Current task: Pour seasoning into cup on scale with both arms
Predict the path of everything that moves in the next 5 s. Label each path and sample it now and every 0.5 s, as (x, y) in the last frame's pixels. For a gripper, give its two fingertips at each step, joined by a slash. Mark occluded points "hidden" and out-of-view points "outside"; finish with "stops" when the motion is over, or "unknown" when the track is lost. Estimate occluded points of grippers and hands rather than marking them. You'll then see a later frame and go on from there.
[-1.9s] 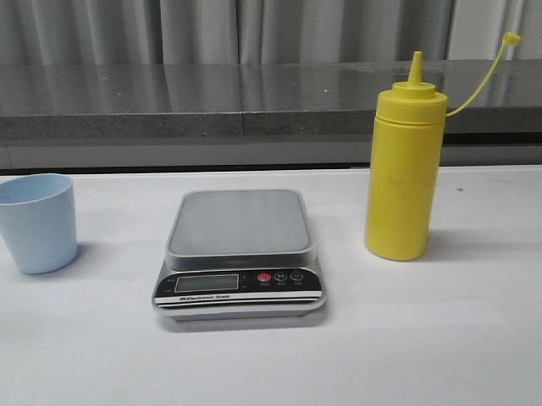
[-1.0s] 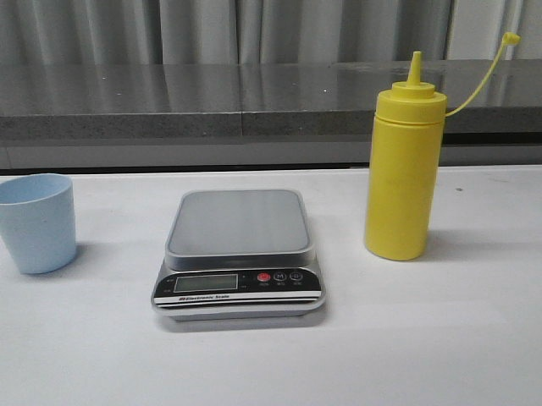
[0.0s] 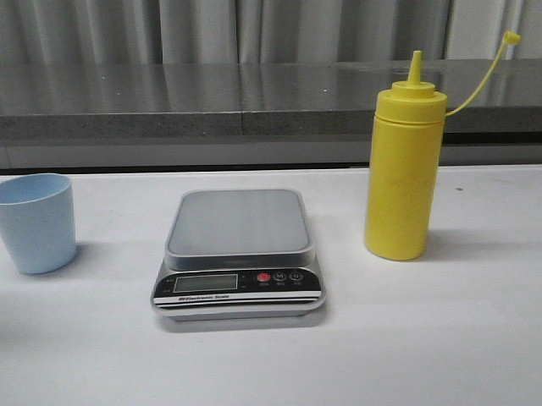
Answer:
light blue cup: (36, 223) (36, 223) (36, 223) (36, 223) (37, 222) (56, 202) (139, 138) (207, 154) (231, 175) (236, 178) (237, 178)
robot's left gripper: outside outside outside outside/(13, 184) outside/(12, 224) outside/(1, 203) (92, 125)/(95, 125) (175, 141)/(177, 141) (198, 166)/(200, 166) (186, 165)/(213, 166) (183, 130)/(223, 128)

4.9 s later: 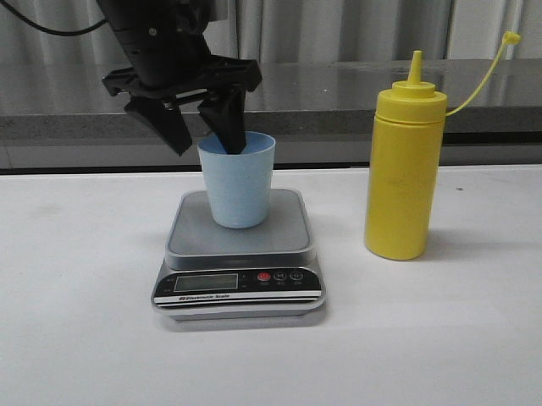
robot's left gripper: (183, 155)/(223, 154) (132, 42)/(176, 35) outside outside stops
robot's right gripper: outside outside outside outside outside outside outside outside outside (533, 125)/(540, 125) (476, 159)/outside

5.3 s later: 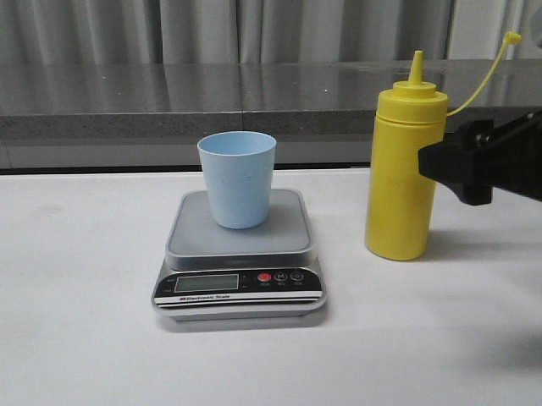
yellow squeeze bottle: (405, 167) (405, 167) (405, 167) (405, 167) (405, 159) (390, 128) (365, 114) (374, 96) (348, 107) (349, 88) (347, 80)
robot's right gripper: (448, 160)/(512, 150) (423, 174)/(483, 165) (393, 165)/(450, 157) (383, 162)/(432, 154) (385, 161)/(429, 154) (365, 131)/(402, 103) (346, 126)/(366, 86) (360, 115)/(365, 69) (339, 129)/(331, 83) (345, 109)/(327, 64) (345, 103)/(325, 58)

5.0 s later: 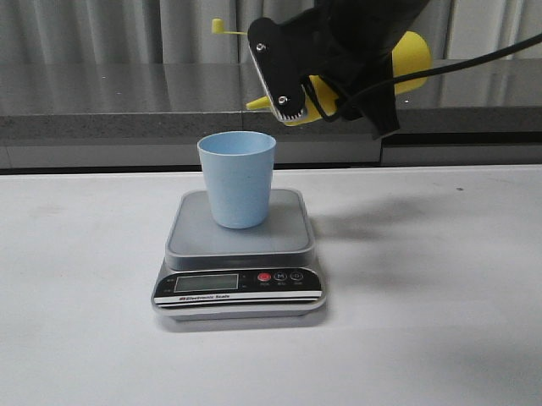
yellow squeeze bottle: (347, 80) (355, 74) (363, 68) (407, 79) (415, 87) (406, 126) (396, 165) (399, 166) stops
robot's right gripper: (345, 103)/(325, 58) (328, 105)/(327, 56) (343, 78)/(370, 41) (383, 75)/(427, 54) (388, 83)/(435, 67) (377, 150)/(420, 138) (372, 161)/(414, 150) (371, 167)/(422, 154) (392, 173)/(447, 160) (468, 128)/(536, 118) outside

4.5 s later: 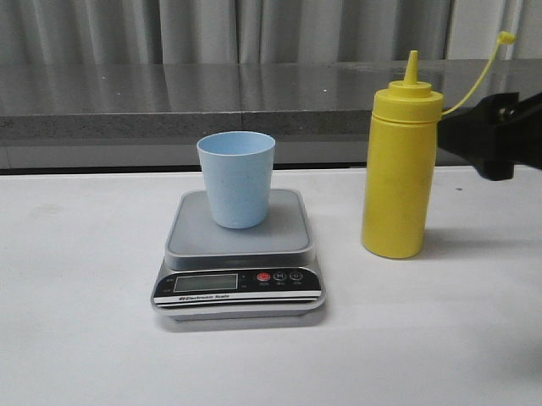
robot's right gripper: (468, 128)/(535, 118) outside outside stops

